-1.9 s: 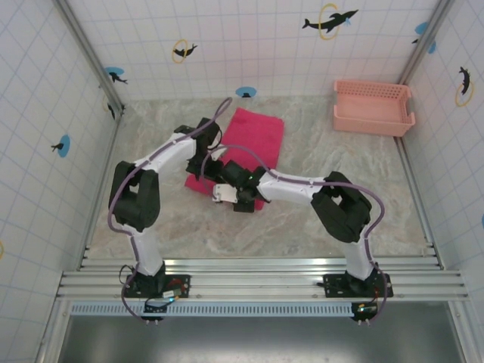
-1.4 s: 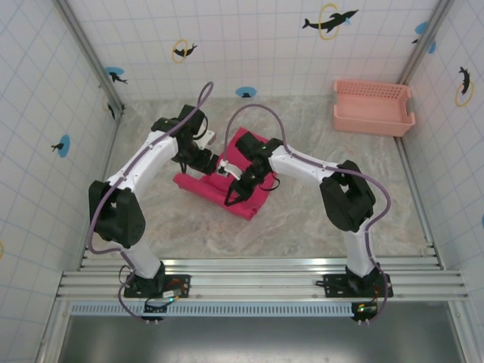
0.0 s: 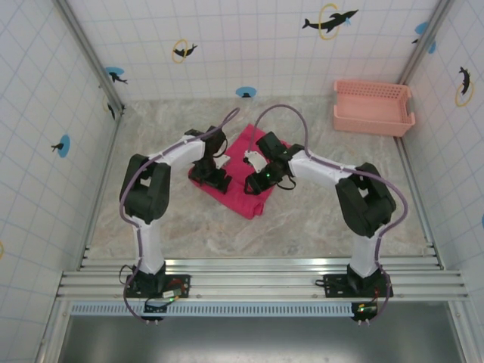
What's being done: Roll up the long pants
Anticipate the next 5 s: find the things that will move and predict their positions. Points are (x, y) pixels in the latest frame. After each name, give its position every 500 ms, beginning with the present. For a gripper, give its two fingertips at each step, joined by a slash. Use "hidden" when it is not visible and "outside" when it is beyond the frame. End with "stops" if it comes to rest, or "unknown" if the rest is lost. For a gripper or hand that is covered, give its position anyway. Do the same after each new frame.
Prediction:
magenta long pants: (243, 171) (244, 168) (244, 167) (243, 164) (241, 170) (247, 174) (252, 173) (255, 171) (258, 169) (262, 167) (263, 165)
robot's left gripper: (203, 184)/(224, 193) (203, 184)/(224, 193) (203, 184)/(224, 193) (203, 184)/(224, 193) (201, 167)/(222, 178) (184, 152)/(207, 163) (191, 164)/(213, 174) (217, 165)/(238, 175) (223, 166)/(243, 174) stops
robot's right gripper: (245, 192)/(255, 186) (239, 216)/(246, 197) (240, 220)/(245, 202) (243, 204)/(245, 197) (241, 207)/(242, 204) (233, 200)/(235, 199) (247, 191)/(249, 191) (250, 190)/(252, 191) (242, 191)/(260, 180) (238, 211)/(251, 192) (247, 205)/(256, 185)

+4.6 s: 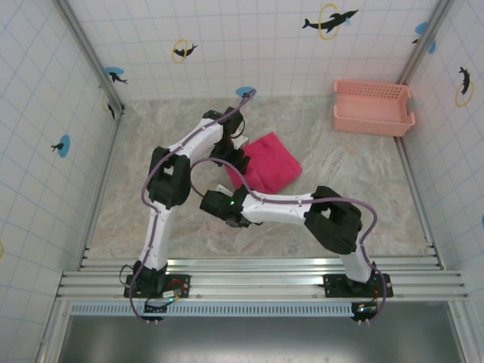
magenta long pants: (262, 166) (264, 165) (263, 164) (257, 169) (250, 172) (243, 175) (240, 178) (240, 178) (236, 178) (232, 179) (227, 185)
robot's left gripper: (223, 166)/(244, 174) (223, 166)/(244, 174) (224, 167)/(244, 175) (194, 149)/(217, 155) (193, 162)/(216, 169) (212, 163)/(234, 172) (217, 167)/(238, 176) (218, 165)/(238, 177) (213, 165)/(234, 176) (214, 168)/(234, 180) (210, 170)/(229, 184)
robot's right gripper: (240, 210)/(251, 191) (248, 203)/(257, 185) (256, 194)/(260, 187) (248, 198)/(253, 194) (234, 196)/(238, 196) (232, 190)/(235, 192) (229, 193)/(237, 196) (226, 190)/(250, 175) (219, 202)/(240, 183) (241, 213)/(263, 197) (256, 212)/(278, 204)

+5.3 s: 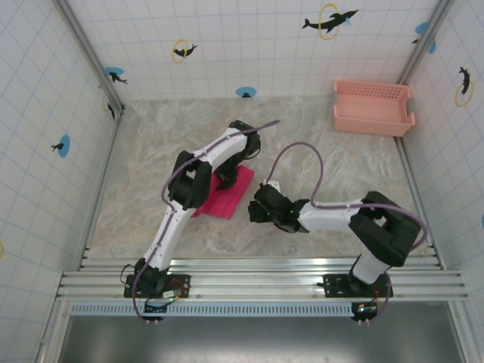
magenta long pants: (221, 191) (218, 190) (216, 189) (215, 188) (216, 186) (222, 184) (263, 149) (305, 113) (339, 91) (361, 89) (374, 98)
robot's left gripper: (201, 170)/(217, 189) (198, 172)/(215, 190) (216, 168)/(238, 179) (219, 177)/(242, 180) (222, 176)/(245, 174) (226, 175)/(249, 170) (199, 158)/(221, 149) (202, 173)/(222, 167) (195, 173)/(216, 167) (191, 169)/(213, 164) (192, 169)/(213, 163)
robot's right gripper: (250, 208)/(269, 207) (221, 192)/(231, 196) (220, 191)/(225, 195) (214, 181)/(226, 193) (214, 178)/(225, 190) (226, 185)/(230, 188) (257, 176)/(262, 179) (293, 121)/(297, 126) (350, 93)/(352, 98) (358, 88)/(358, 93) (370, 97)/(370, 103)

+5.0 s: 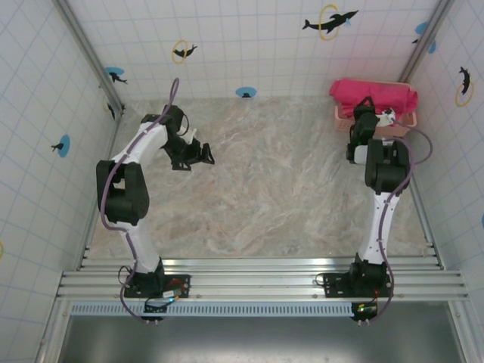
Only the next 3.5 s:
robot's left gripper: (192, 169)/(213, 163) (192, 169)/(213, 163) (193, 168)/(214, 162) (167, 165)/(191, 171) (174, 164)/(197, 176) stops
robot's right gripper: (370, 97)/(370, 102) (378, 88)/(379, 107) (367, 93)/(369, 113) (320, 131)/(341, 144) (341, 176)/(371, 179) (351, 188)/(381, 193) (337, 178)/(364, 178) (324, 166)/(351, 162)

